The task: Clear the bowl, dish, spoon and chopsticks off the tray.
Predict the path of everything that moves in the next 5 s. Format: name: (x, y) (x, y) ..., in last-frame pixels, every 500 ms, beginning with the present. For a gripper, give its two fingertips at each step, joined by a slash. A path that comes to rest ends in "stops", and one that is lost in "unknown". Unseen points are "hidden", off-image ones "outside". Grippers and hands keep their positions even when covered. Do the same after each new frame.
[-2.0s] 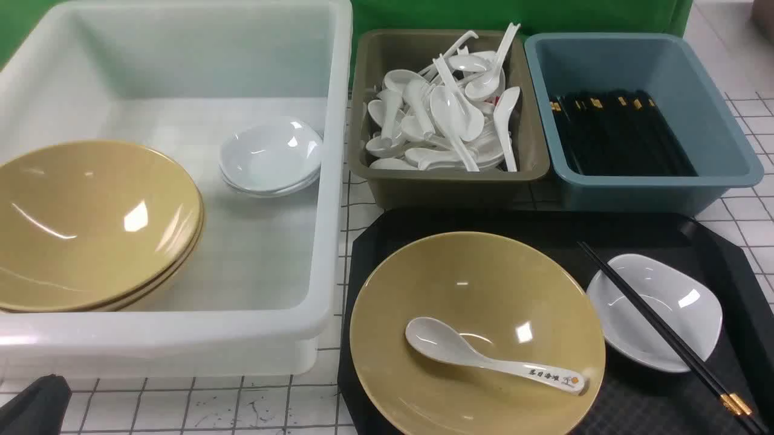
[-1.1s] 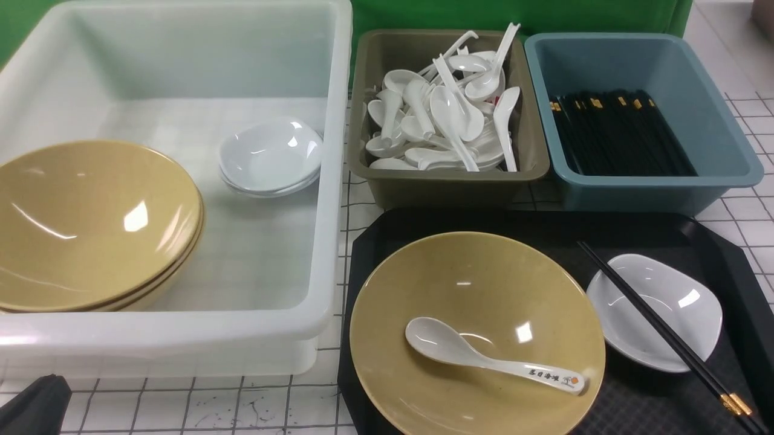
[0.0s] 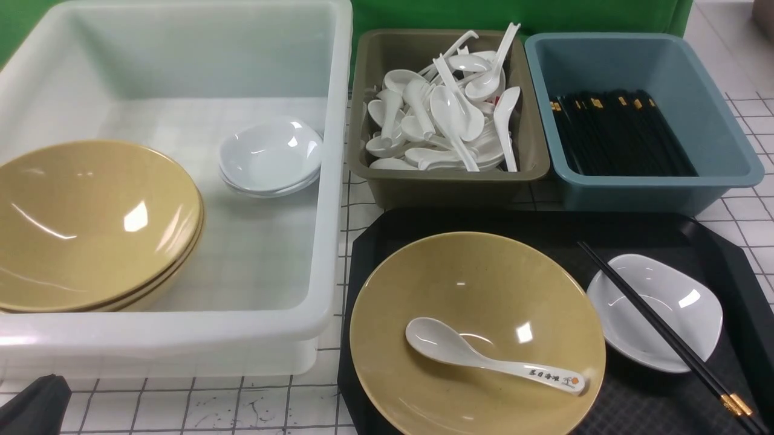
black chopsticks: (674, 340) (674, 340) (674, 340) (674, 340) (674, 340) (674, 340) (674, 340) (677, 325) (685, 260) (657, 216) (629, 173)
robot's left gripper: (56, 391)/(57, 391) (57, 391)/(58, 391) (93, 358)/(93, 358) (35, 303)/(36, 303) (103, 253)/(104, 253) (282, 221)/(282, 222) (338, 254)/(338, 255) (338, 254)/(339, 254) (361, 191)/(361, 192) (419, 52)/(419, 52) (395, 21)/(395, 22)
robot's right gripper: outside outside outside outside outside (714, 310)/(723, 304) (648, 334)/(688, 310) (656, 341)/(669, 333) (666, 214)/(680, 208) (630, 47)/(644, 47) (598, 115)/(633, 110)

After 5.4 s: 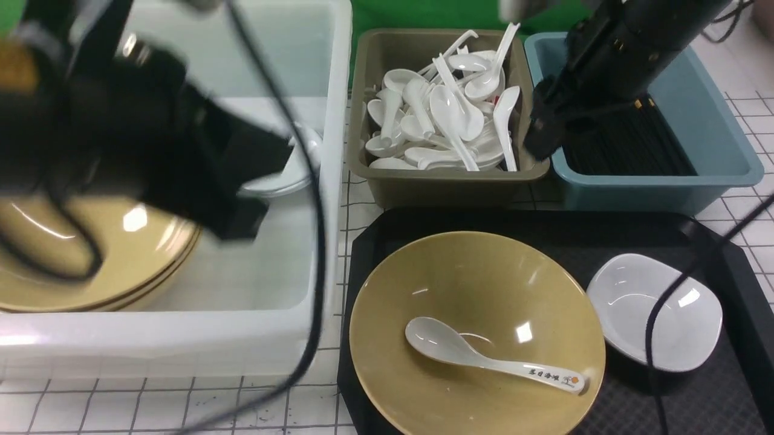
white soup spoon: (486, 356) (486, 356) (480, 245) (474, 133) (469, 52) (470, 93) (470, 117) stops
large tan bowl: (476, 337) (476, 337) (476, 337) (476, 337) (476, 337) (476, 337) (476, 337) (483, 341) (490, 286) (353, 263) (216, 239)
robot's left gripper: (274, 158)/(274, 159) (236, 301)/(236, 301) (248, 283)/(249, 283) (237, 161)/(238, 162) (260, 108)/(260, 108) (381, 149)/(382, 149) (423, 218)/(442, 239) (427, 269)/(440, 284) (423, 208)/(424, 209) (89, 123)/(92, 122) outside
robot's right gripper: (531, 153)/(564, 131) (483, 375)/(494, 331) (494, 391)/(503, 358) (475, 235)/(479, 222) (465, 62)/(481, 53) (528, 77)/(565, 53) (625, 163)/(628, 160) (671, 247)/(674, 244) (579, 205)/(582, 200) (468, 138)/(471, 132) (444, 166)/(447, 159)

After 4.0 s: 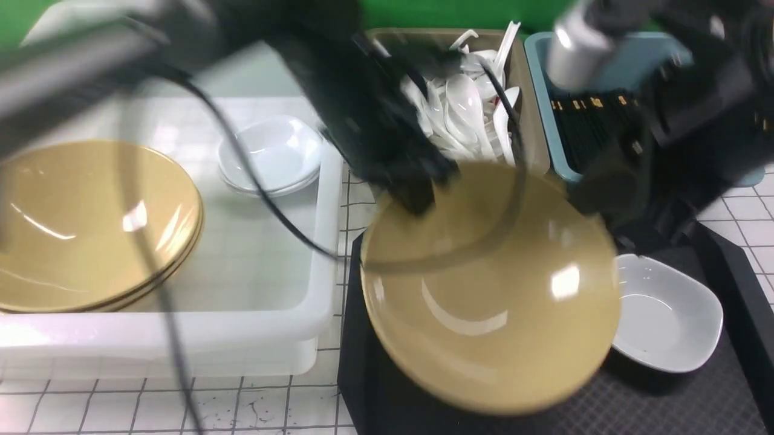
large tan bowl: (490, 286) (353, 263) (216, 239) (80, 215) stops
small white dish: (654, 312) (654, 312) (654, 312) (654, 312) (654, 312) (654, 312) (641, 293) (577, 198) (417, 105) (241, 71) (257, 120)
robot's left gripper: (423, 208)/(424, 209) (89, 123)/(92, 122) outside outside (208, 153)/(252, 158) (524, 280)/(562, 302) (602, 296)/(637, 313) (593, 248)/(594, 249) (350, 13)/(351, 14) (173, 60)/(175, 60) (234, 119)/(237, 119)
robot's right gripper: (579, 205)/(582, 200) (468, 138)/(471, 132) (444, 166)/(447, 159) (447, 170)/(449, 164) (573, 242)/(576, 237) outside outside outside (585, 140)/(589, 136) (405, 149)/(408, 144) (424, 173)/(427, 168)

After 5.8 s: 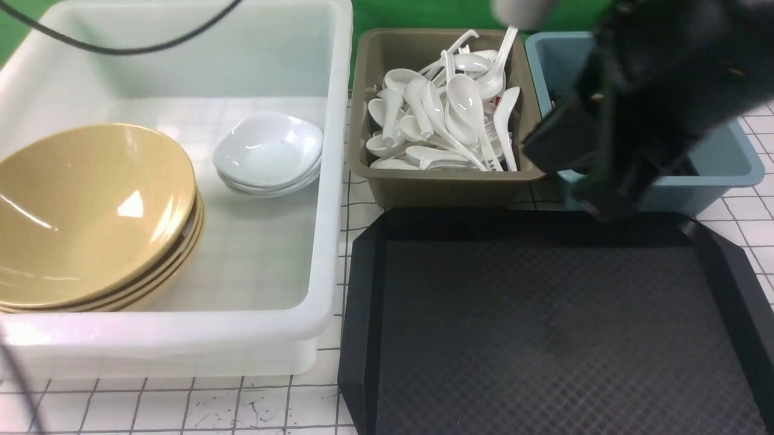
robot's left gripper: outside (15, 139)/(15, 140) outside outside outside outside outside outside outside (2, 309)/(2, 309) (27, 381)/(28, 381)
robot's right gripper: (535, 158)/(539, 152) (658, 206)/(664, 196) (767, 230)/outside (771, 221)/outside outside outside outside stops

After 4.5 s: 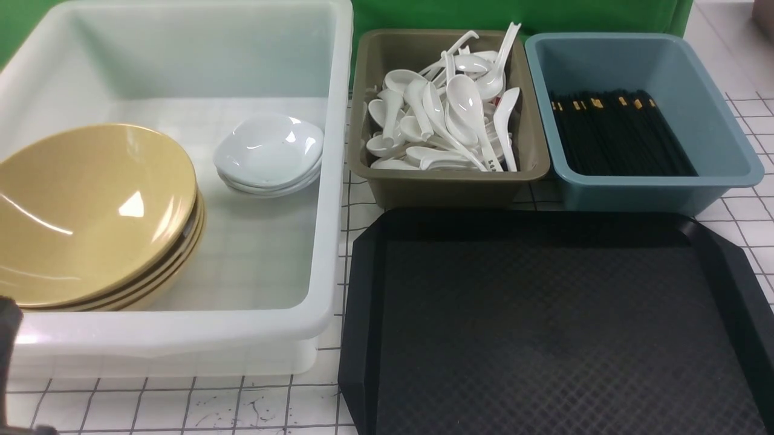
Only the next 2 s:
robot's left gripper: (2, 309)/(2, 309) (27, 381)/(28, 381) (40, 392)/(40, 391) stops

